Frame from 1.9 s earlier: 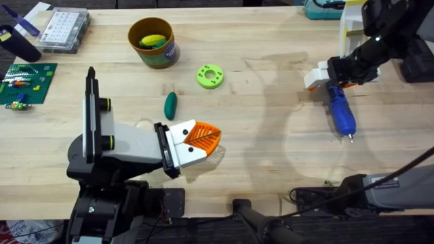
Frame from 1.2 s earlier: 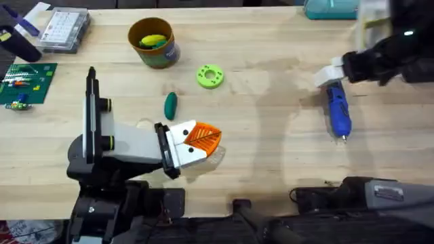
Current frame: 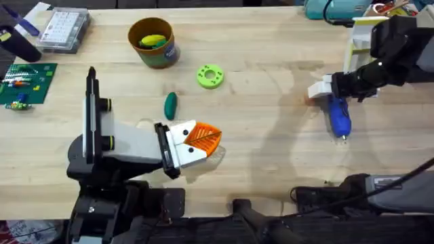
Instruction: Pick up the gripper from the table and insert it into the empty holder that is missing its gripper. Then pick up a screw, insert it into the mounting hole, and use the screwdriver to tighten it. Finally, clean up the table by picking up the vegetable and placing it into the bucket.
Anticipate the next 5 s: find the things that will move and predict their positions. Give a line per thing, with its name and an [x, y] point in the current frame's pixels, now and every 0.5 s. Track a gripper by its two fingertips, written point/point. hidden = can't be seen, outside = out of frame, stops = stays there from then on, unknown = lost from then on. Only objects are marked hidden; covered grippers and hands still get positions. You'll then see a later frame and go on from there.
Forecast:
blue electric screwdriver: [338, 108] [336, 104] [335, 101] [324, 87] [299, 57] [319, 48] [283, 49] [228, 48] [191, 52] [178, 59] [172, 65]
robot's right gripper: [312, 97]/[340, 96] [325, 96]/[332, 95] [327, 97]/[327, 97] [319, 62]/[319, 62] [287, 32]/[287, 32] [316, 4]/[316, 4] [274, 6]/[274, 6] [213, 14]/[213, 14] [171, 43]/[171, 43] [160, 54]/[160, 54] [157, 61]/[157, 61]

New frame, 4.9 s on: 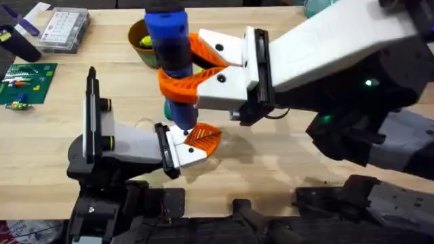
blue electric screwdriver: [173, 64] [170, 67] [168, 69] [168, 70] [167, 70] [165, 66] stops
robot's right gripper: [157, 61]/[157, 61] [156, 62]/[156, 62] [151, 69]/[151, 69] [151, 70]/[151, 70] [149, 70]/[149, 70] [147, 69]/[147, 69] [146, 64]/[146, 64] [145, 61]/[145, 61] [149, 60]/[149, 60] stops

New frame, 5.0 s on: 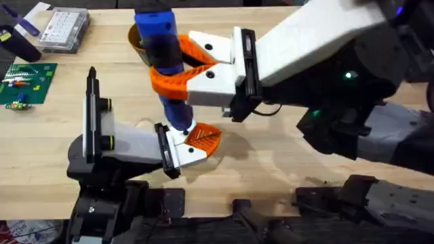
blue electric screwdriver: [165, 62] [167, 62] [168, 61] [168, 61] [168, 62] [169, 62] [168, 62] [164, 42] [161, 32] [170, 39] [182, 46]
robot's right gripper: [149, 61]/[149, 61] [149, 61]/[149, 61] [152, 58]/[152, 58] [152, 58]/[152, 58] [152, 59]/[152, 59] [152, 60]/[152, 60] [151, 59]/[151, 59] outside [128, 1]/[128, 1] [141, 34]/[141, 34] [197, 33]/[197, 33]

